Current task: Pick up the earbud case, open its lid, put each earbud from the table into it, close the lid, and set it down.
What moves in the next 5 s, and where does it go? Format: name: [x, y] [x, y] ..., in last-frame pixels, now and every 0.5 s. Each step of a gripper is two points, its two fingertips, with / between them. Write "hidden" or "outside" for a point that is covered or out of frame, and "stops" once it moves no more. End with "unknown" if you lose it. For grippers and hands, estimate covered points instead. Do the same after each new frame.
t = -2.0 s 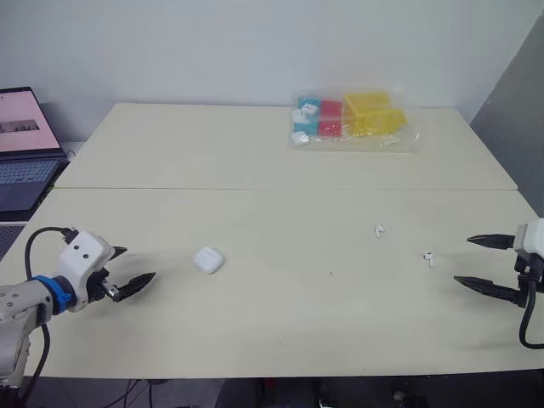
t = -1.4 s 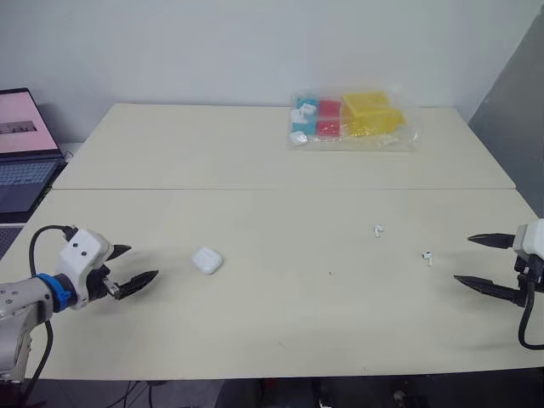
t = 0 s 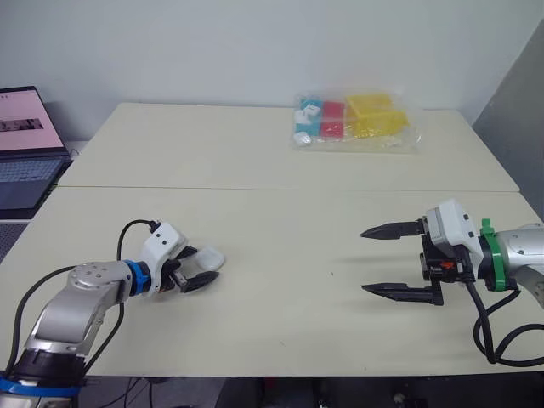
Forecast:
white earbud case: [208, 260] [210, 258] [211, 258] [279, 258] [306, 246] [312, 244] [323, 240] [334, 237] [342, 237] [346, 242] [343, 245]
left gripper: [198, 251]/[219, 273] [202, 246]/[223, 268] [205, 248]/[221, 269] [279, 243]/[286, 273] [309, 230]/[310, 264] [307, 226]/[307, 262] [298, 221]/[301, 259] [289, 216]/[295, 255] [295, 217]/[305, 257] [326, 227]/[338, 267] [334, 231]/[345, 262]
right gripper: [360, 235]/[361, 286] [355, 239]/[357, 292] [354, 238]/[355, 290] [356, 235]/[345, 272] [333, 246]/[315, 263] [320, 248]/[304, 260] [331, 242]/[317, 255] [341, 236]/[330, 250] [349, 233]/[341, 248] [351, 234]/[348, 251] [347, 236]/[346, 253]

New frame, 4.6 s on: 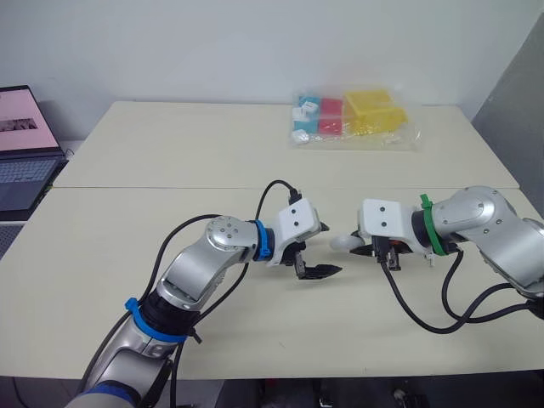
white earbud case: [347, 243] [343, 244] [344, 244] [343, 246] [337, 242] [329, 232] [333, 235] [331, 236] [332, 240] [331, 239] [319, 234]
left gripper: [330, 229]/[343, 269] [335, 231]/[345, 262] [337, 237]/[345, 257] [335, 239]/[343, 254] [329, 236]/[338, 250] [323, 228]/[331, 241] [327, 231]/[335, 244] [325, 232]/[332, 245] [325, 238]/[332, 250] [323, 239]/[331, 252] [312, 237]/[320, 248]
right gripper: [351, 235]/[349, 252] [347, 235]/[345, 252] [347, 236]/[346, 253] [354, 233]/[355, 259] [361, 218]/[365, 262] [344, 204]/[345, 251] [342, 198]/[341, 243] [337, 197]/[336, 242] [339, 199]/[339, 244] [362, 203]/[359, 248] [437, 218]/[410, 242]

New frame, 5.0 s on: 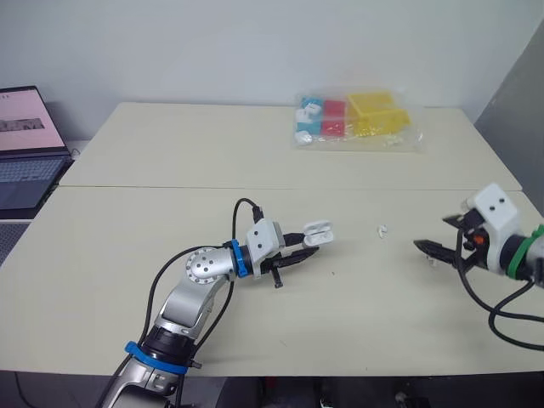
white earbud case: [318, 234] [324, 238] [324, 238] [323, 239] [317, 243] [314, 247] [314, 248] [318, 253] stops
white earbud: [428, 258] hidden hidden hidden [422, 277] [429, 284] [436, 291] [437, 292] [436, 291] [436, 288] [430, 279]
left gripper: [311, 236]/[320, 247] [316, 241]/[325, 252] [316, 241]/[325, 252] [315, 241]/[323, 253] [310, 245]/[318, 257] [307, 249]/[315, 261] [307, 250]/[315, 262] [310, 255]/[319, 267] stops
right gripper: [442, 219]/[413, 241] [446, 235]/[421, 252] [437, 245]/[423, 254] [428, 247]/[420, 251] [418, 261]/[415, 269] [421, 278]/[423, 292] [426, 269]/[432, 298] [432, 266]/[435, 304] [435, 272]/[435, 304] [433, 277]/[433, 297] [425, 274]/[425, 284]

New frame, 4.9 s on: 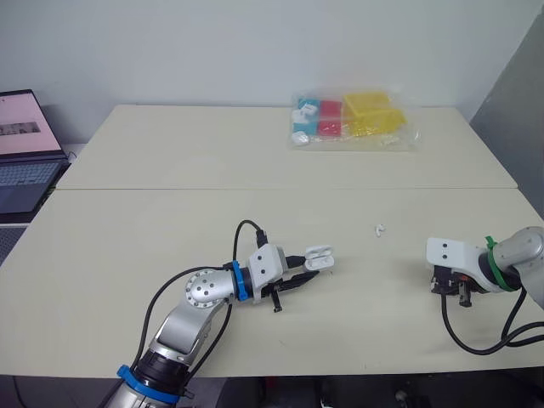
white earbud case: [319, 258] [320, 244] [323, 229] [326, 223] [325, 220] [325, 221] [324, 222] [323, 228] [322, 235] stops
white earbud: [435, 286] [393, 233] [345, 192] [335, 205] [335, 213] [334, 217] [333, 222] [331, 229] [330, 236] stops
left gripper: [311, 259]/[320, 271] [313, 247]/[322, 258] [316, 234]/[326, 243] [319, 228]/[330, 237] [319, 225]/[329, 234] [319, 226]/[329, 236] [318, 227]/[328, 238] [316, 233]/[326, 244] [314, 239]/[324, 250] stops
right gripper: [431, 281]/[431, 292] [388, 227]/[385, 239] [343, 185]/[335, 196] [334, 197]/[326, 207] [336, 206]/[327, 215] [336, 208]/[326, 221] [348, 210]/[328, 236] [373, 216]/[351, 233] [398, 223]/[374, 229] [389, 222]/[369, 228] [383, 224]/[375, 227]

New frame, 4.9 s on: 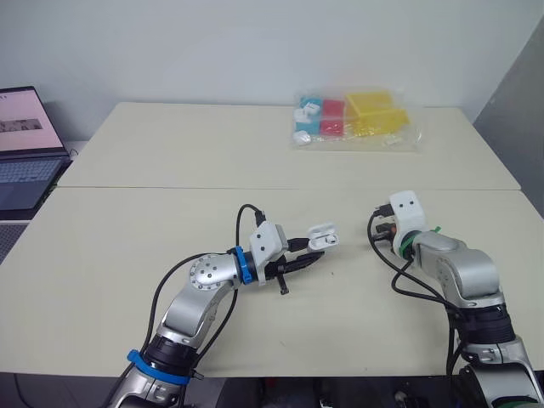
right gripper: [383, 224]/[376, 228] [379, 220]/[371, 224] [415, 224]/[393, 243] [449, 238]/[418, 266] [467, 258]/[435, 284] [463, 264]/[432, 283] [463, 269]/[431, 286] [469, 272]/[437, 287] [479, 271]/[445, 285] [483, 272]/[448, 286] [489, 266]/[453, 280]

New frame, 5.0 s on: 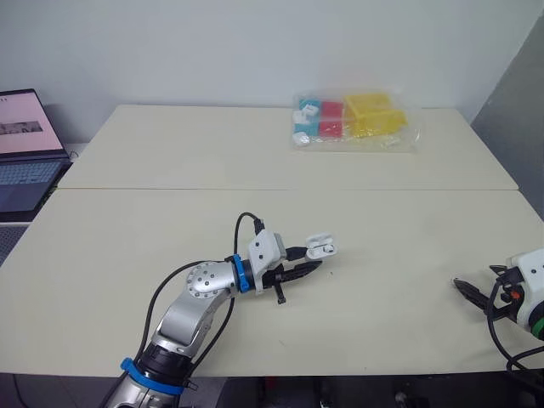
white earbud: [457, 281] [457, 282] [457, 283] hidden hidden [442, 296] [443, 296] [445, 297] [445, 297] [445, 296] [437, 279]
right gripper: [489, 266]/[453, 280] [475, 268]/[442, 283] [466, 274]/[437, 286] [456, 281]/[449, 286] [442, 288]/[439, 297] [434, 289]/[435, 304] [438, 282]/[437, 308] [442, 275]/[440, 312] [439, 275]/[439, 311] [439, 283]/[440, 304] [433, 274]/[433, 285]

